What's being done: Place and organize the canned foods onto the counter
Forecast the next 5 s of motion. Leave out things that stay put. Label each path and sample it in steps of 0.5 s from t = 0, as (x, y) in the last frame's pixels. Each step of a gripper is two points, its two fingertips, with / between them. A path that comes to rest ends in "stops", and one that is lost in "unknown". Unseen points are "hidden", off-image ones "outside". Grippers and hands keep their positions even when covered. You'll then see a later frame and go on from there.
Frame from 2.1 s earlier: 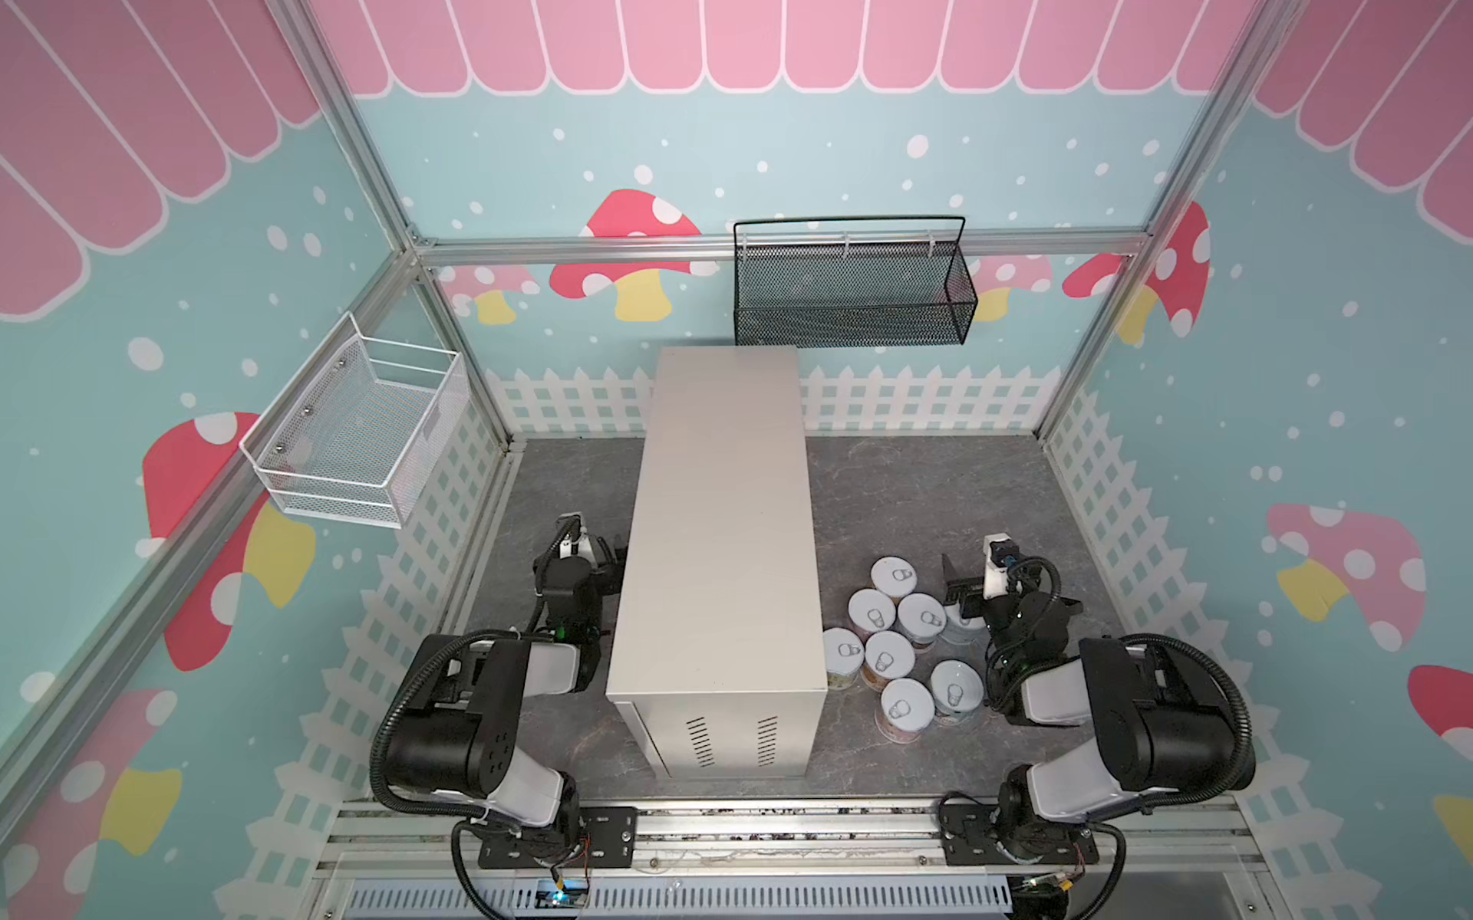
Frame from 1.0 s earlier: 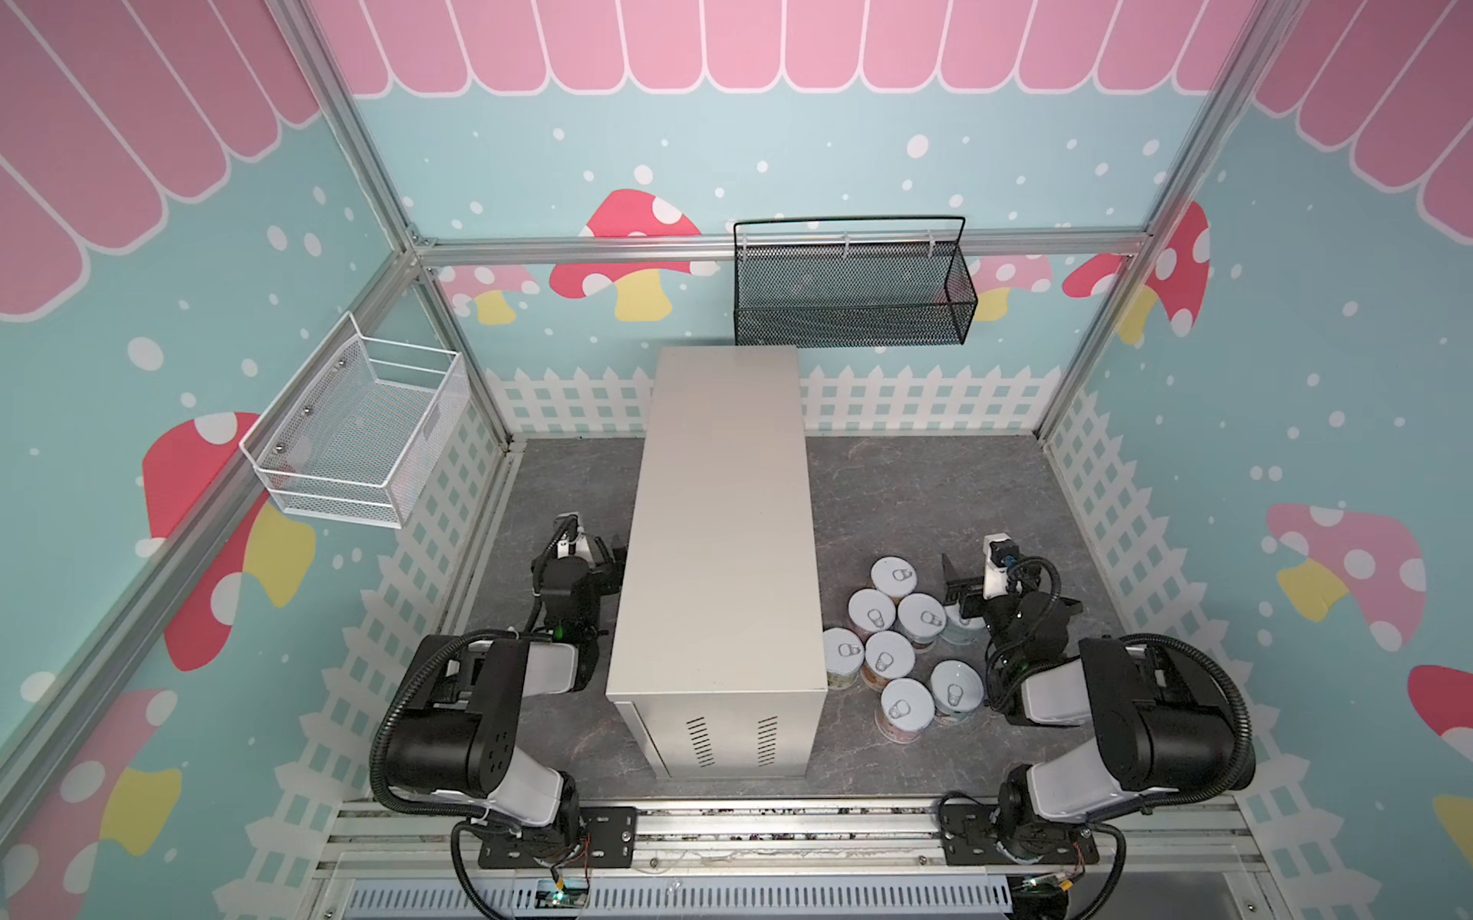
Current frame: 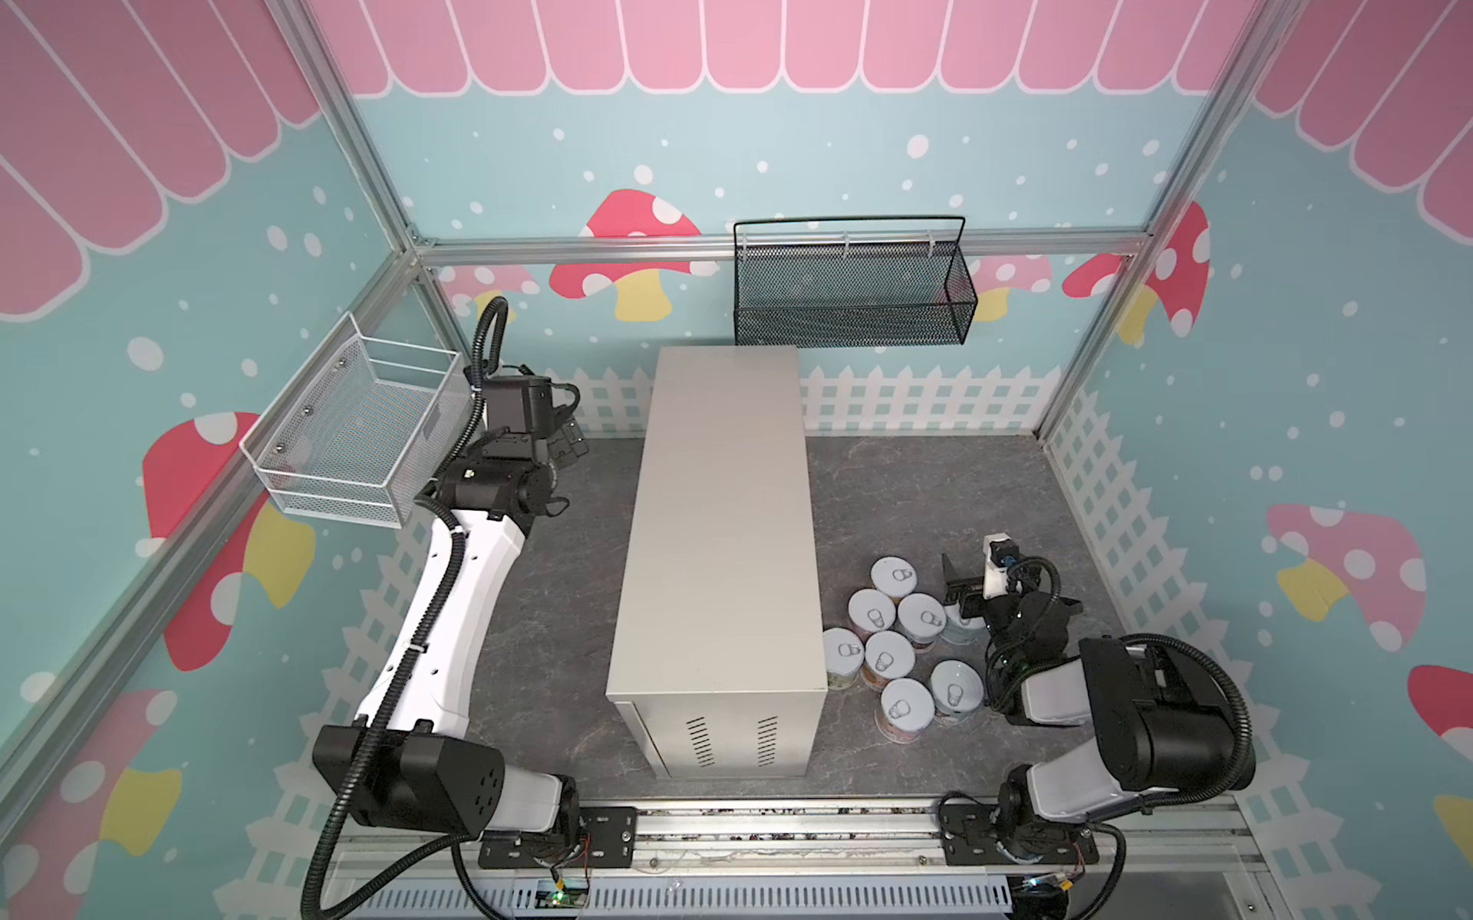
light blue can with pull-tab lid: (964, 614) (964, 614) (964, 614) (964, 614) (964, 615) (965, 617) (966, 619) (964, 618) (963, 617) (961, 586) (957, 509)
robot's left gripper: (491, 455)/(557, 425) (556, 440)/(620, 423) (597, 406)/(652, 392) (605, 416)/(658, 401) (603, 429)/(654, 413) (600, 429)/(649, 410) (603, 430)/(651, 410) (613, 428)/(657, 410) (694, 445)/(735, 447) (789, 482)/(841, 522) (793, 491)/(848, 544)
robot's right gripper: (946, 555)/(1002, 550) (998, 481)/(1059, 496) (983, 558)/(1039, 584) (976, 593)/(1030, 625) (951, 601)/(999, 633) (937, 590)/(986, 619) (952, 595)/(994, 619) (946, 605)/(988, 624) (944, 605)/(985, 621) (946, 606)/(989, 616) (944, 527)/(988, 531)

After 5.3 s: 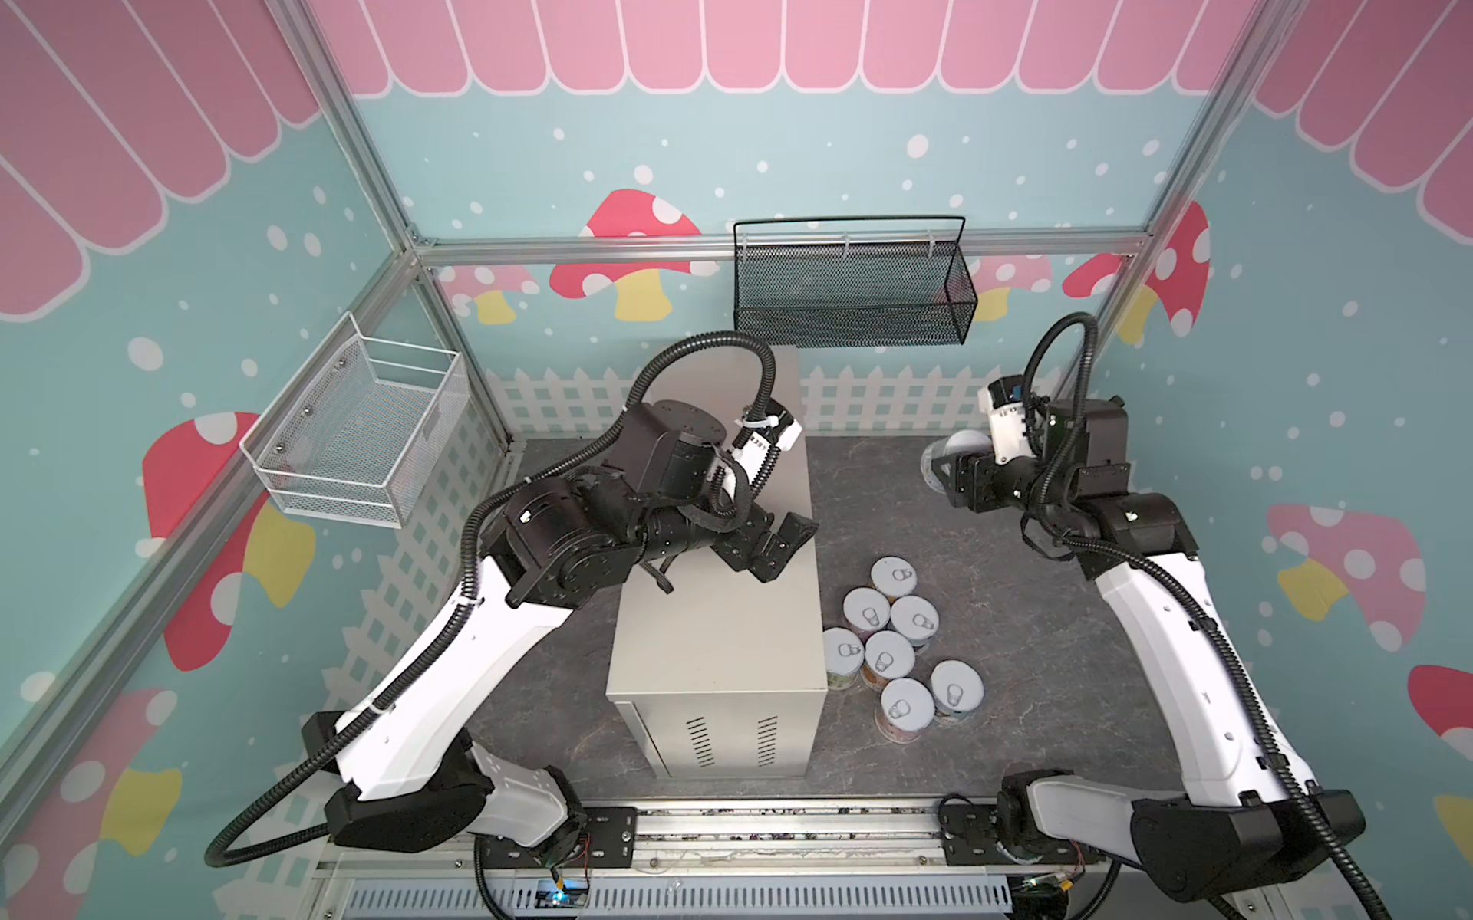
light blue can with pull-tab lid: (955, 462) (836, 429) (750, 410) (725, 403) (714, 387) (704, 377) (695, 368) stops
robot's left gripper: (751, 475)/(813, 528) (595, 443)/(673, 465) (579, 437)/(657, 453) (583, 436)/(658, 452) (589, 444)/(661, 461) (584, 437)/(652, 453) (593, 436)/(658, 455) (597, 436)/(661, 455) (618, 439)/(678, 462) (680, 461)/(725, 499) (764, 505)/(798, 557)
robot's right gripper: (933, 464)/(977, 460) (836, 408)/(872, 390) (731, 435)/(766, 410) (708, 413)/(744, 389) (697, 396)/(737, 373) (696, 397)/(734, 376) (680, 378)/(717, 358) (670, 378)/(718, 353) (736, 392)/(793, 360) (892, 495)/(957, 493) (908, 592)/(966, 604)

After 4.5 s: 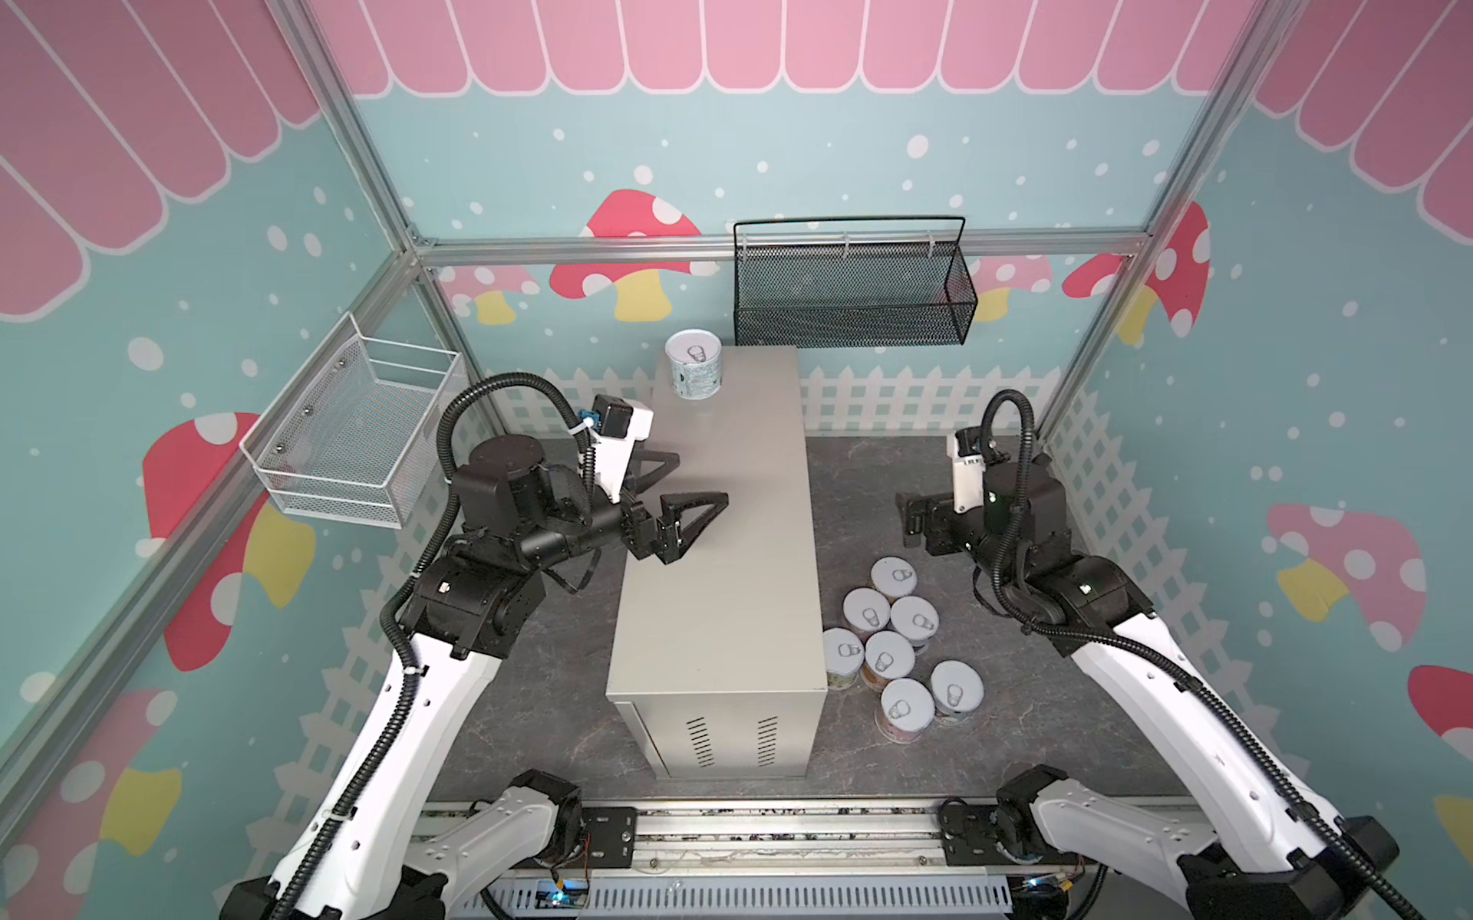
light blue can with pull-tab lid: (914, 623) (914, 623) (914, 623) (915, 623) (917, 623) (920, 619) (927, 585) (907, 488) (872, 412) (803, 377) (783, 371)
robot's left gripper: (680, 461)/(725, 499) (764, 505)/(798, 557) (787, 523)/(824, 580) (783, 521)/(822, 579) (781, 519)/(821, 577) (776, 513)/(818, 570) (757, 505)/(804, 562) (731, 488)/(786, 542) (659, 461)/(727, 499) (630, 457)/(701, 487) (618, 456)/(688, 481)
robot's right gripper: (893, 495)/(957, 493) (908, 592)/(966, 604) (892, 617)/(945, 629) (894, 611)/(946, 624) (900, 617)/(948, 627) (904, 616)/(945, 625) (911, 592)/(954, 597) (901, 493)/(946, 486) (858, 426)/(895, 405) (790, 393)/(824, 370) (768, 385)/(803, 367)

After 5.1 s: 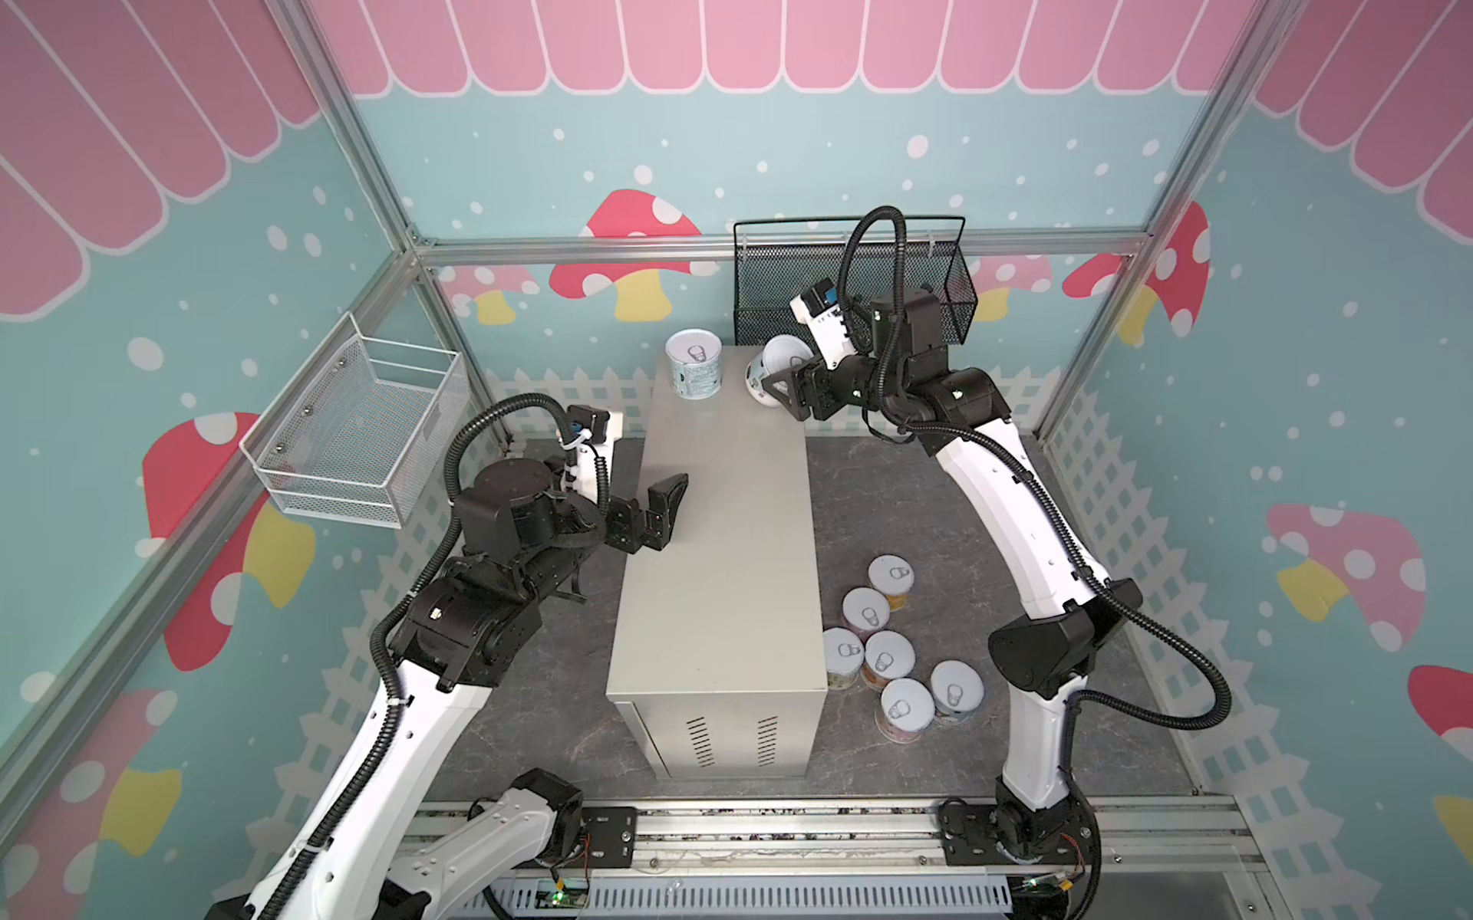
light blue can with pull-tab lid: (780, 370) (773, 356) (771, 354) (776, 368) (774, 367) (769, 366) (753, 356) (735, 345) (720, 336) stops
robot's left gripper: (616, 455)/(686, 479) (614, 452)/(684, 476) (614, 451)/(683, 475) (616, 452)/(685, 475) (619, 452)/(687, 475) (621, 452)/(688, 475) (621, 452)/(688, 475) (626, 435)/(693, 456) (645, 314)/(715, 326) (656, 315)/(715, 318) (664, 320)/(703, 314)
robot's right gripper: (766, 382)/(801, 364) (759, 365)/(795, 350) (757, 362)/(794, 347) (758, 349)/(796, 333) (757, 373)/(801, 354) (761, 364)/(796, 349) (751, 371)/(787, 356) (756, 367)/(799, 352) (804, 407)/(857, 384) (839, 471)/(892, 445) (840, 479)/(893, 456)

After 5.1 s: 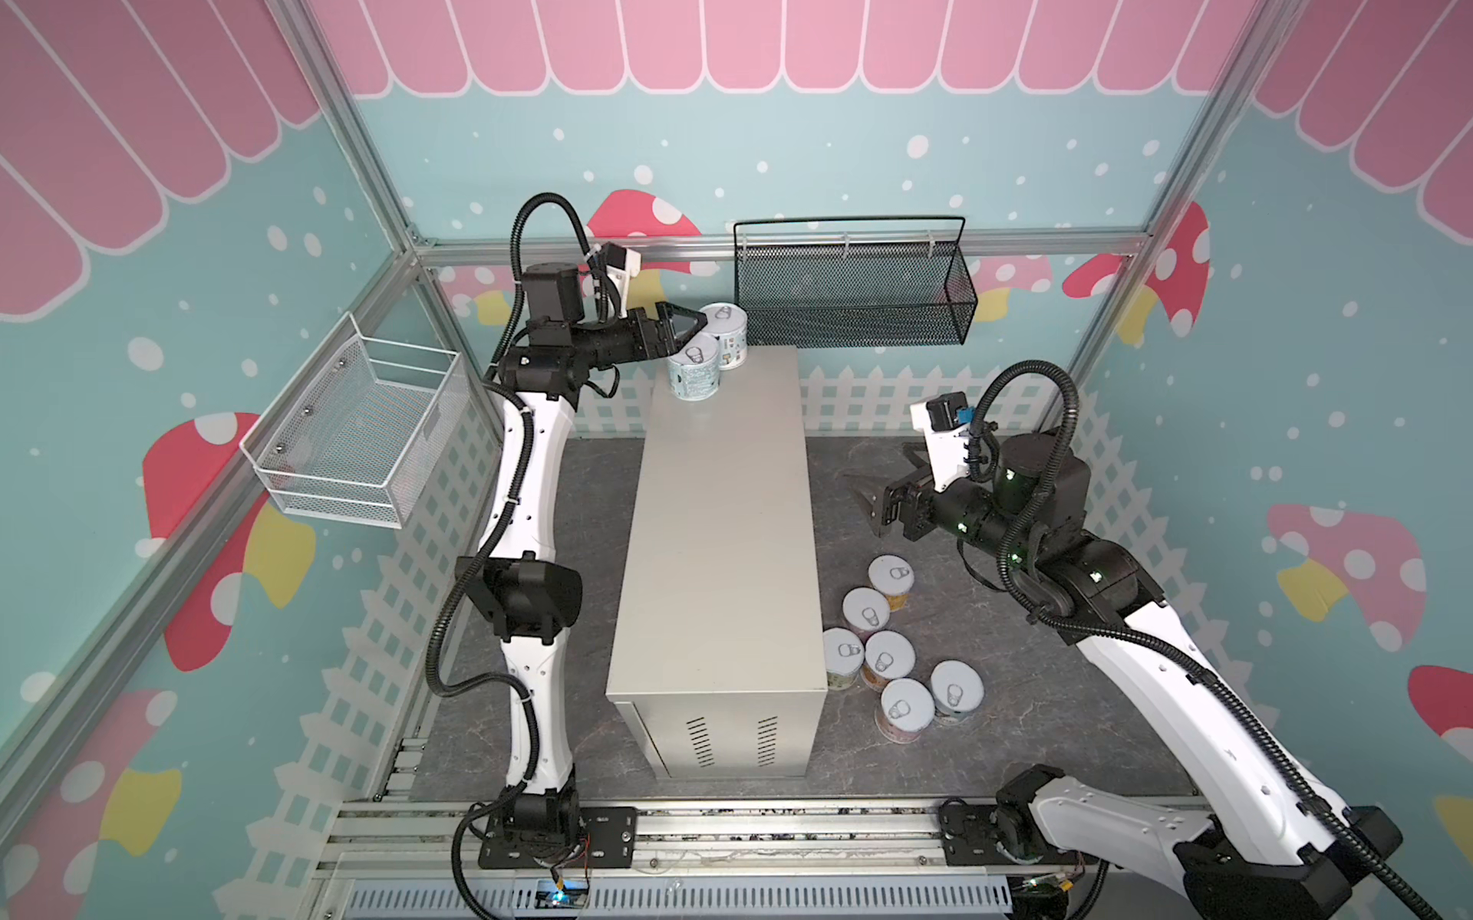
light blue can with pull-tab lid: (695, 366) (697, 366) (702, 368) (715, 371) (723, 377) (723, 377) (722, 374) (717, 369) (708, 363) stops
light blue can with pull-tab lid: (720, 336) (722, 336) (725, 336) (743, 339) stops
robot's left gripper: (668, 326)/(703, 318) (684, 324)/(710, 317) (699, 331)/(726, 325) (719, 344)/(746, 342) (725, 347)/(755, 349) (663, 332)/(718, 343) (684, 373)/(746, 392) (671, 372)/(734, 388) (653, 355)/(715, 367) (637, 394)/(700, 402) (623, 401)/(689, 409)
robot's right gripper: (840, 478)/(893, 457) (840, 479)/(893, 458) (838, 483)/(889, 463) (837, 483)/(889, 463) (827, 479)/(878, 460) (811, 424)/(864, 408) (786, 335)/(840, 328) (777, 344)/(825, 342) (770, 326)/(817, 325) stops

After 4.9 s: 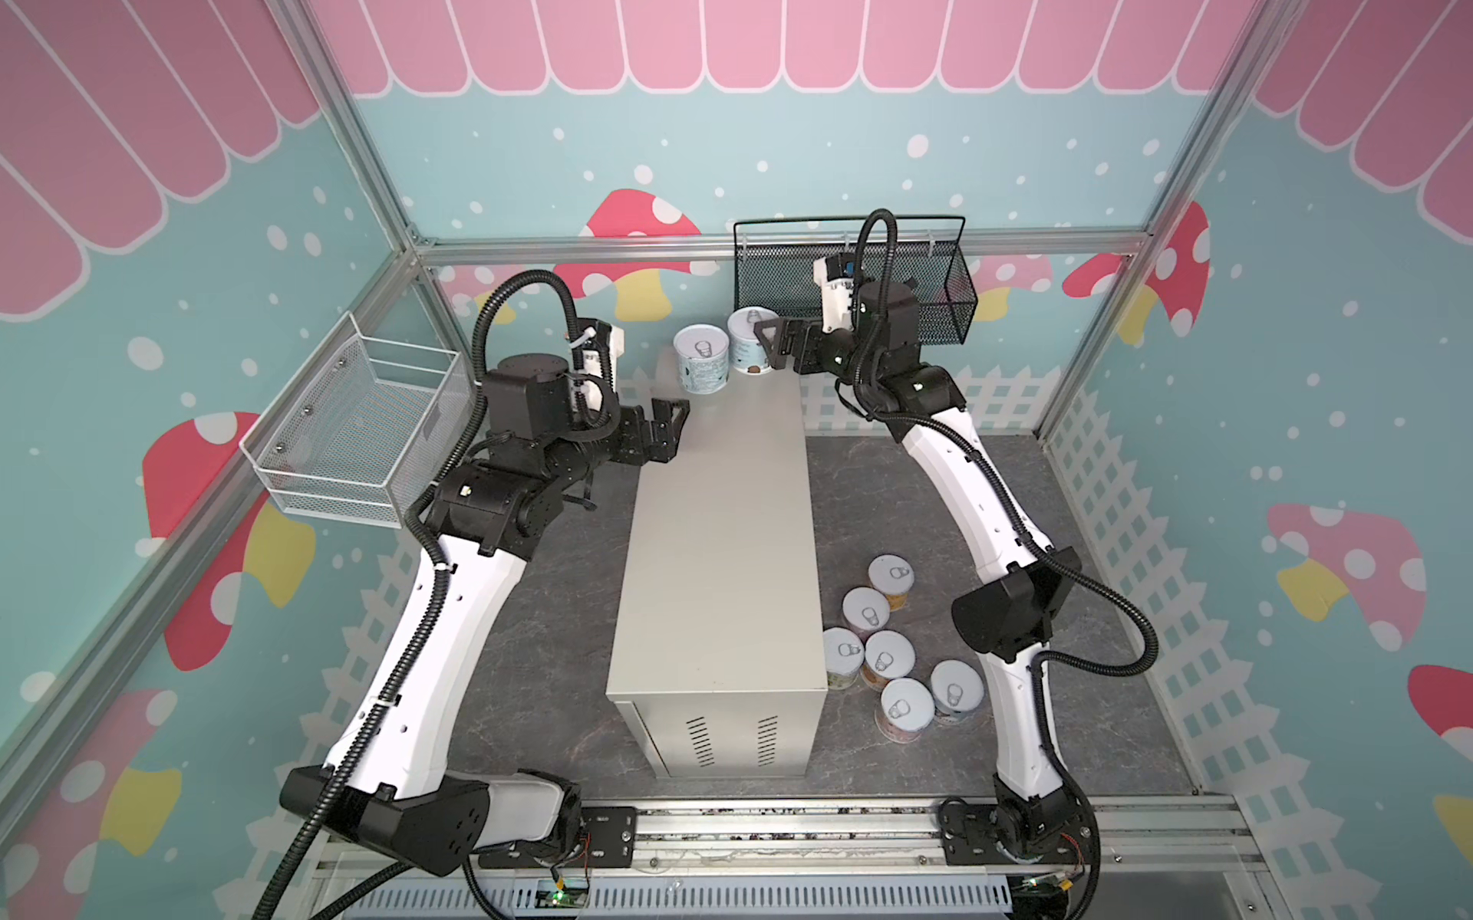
robot's left gripper: (619, 397)/(686, 406) (626, 403)/(691, 411) (630, 404)/(694, 414) (624, 404)/(688, 413) (621, 405)/(684, 413) (620, 406)/(682, 413) (628, 407)/(687, 415) (631, 408)/(690, 417) (631, 408)/(690, 417) (663, 430)/(725, 450) (675, 442)/(736, 467)
robot's right gripper: (761, 327)/(806, 330) (761, 336)/(810, 333) (743, 361)/(793, 346) (731, 369)/(777, 349) (731, 360)/(772, 340) (744, 368)/(779, 351) (741, 373)/(774, 355) (735, 374)/(767, 355) (735, 381)/(780, 355) (834, 409)/(897, 391) (877, 534)/(932, 534)

